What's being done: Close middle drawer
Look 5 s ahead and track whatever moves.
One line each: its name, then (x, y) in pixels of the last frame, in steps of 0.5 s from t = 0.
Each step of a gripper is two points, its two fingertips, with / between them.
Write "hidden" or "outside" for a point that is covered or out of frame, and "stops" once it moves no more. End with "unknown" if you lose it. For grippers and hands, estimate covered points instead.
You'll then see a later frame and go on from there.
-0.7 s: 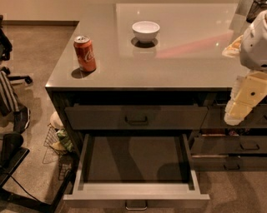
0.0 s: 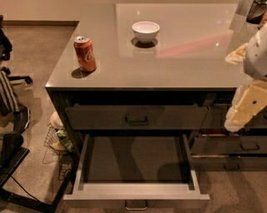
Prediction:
gray drawer with metal handle: (136, 170) (136, 170) (136, 170) (136, 170) (136, 170) (136, 170) (136, 170) (136, 170) (136, 163) (136, 155) (136, 147)
robot gripper: (226, 59)/(230, 129) (231, 96)/(226, 156) (224, 144)/(220, 175) (216, 180)/(216, 183) (212, 185)/(211, 189) (203, 201)/(203, 205) (193, 207)/(193, 211) (182, 208)/(181, 211) (176, 206)/(176, 208) (172, 195)/(172, 197) (168, 182)/(168, 185)

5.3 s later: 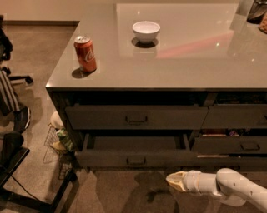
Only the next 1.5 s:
robot gripper: (166, 178)/(166, 180) (159, 162)/(159, 165) (157, 160)/(157, 162) (157, 160)/(157, 162)

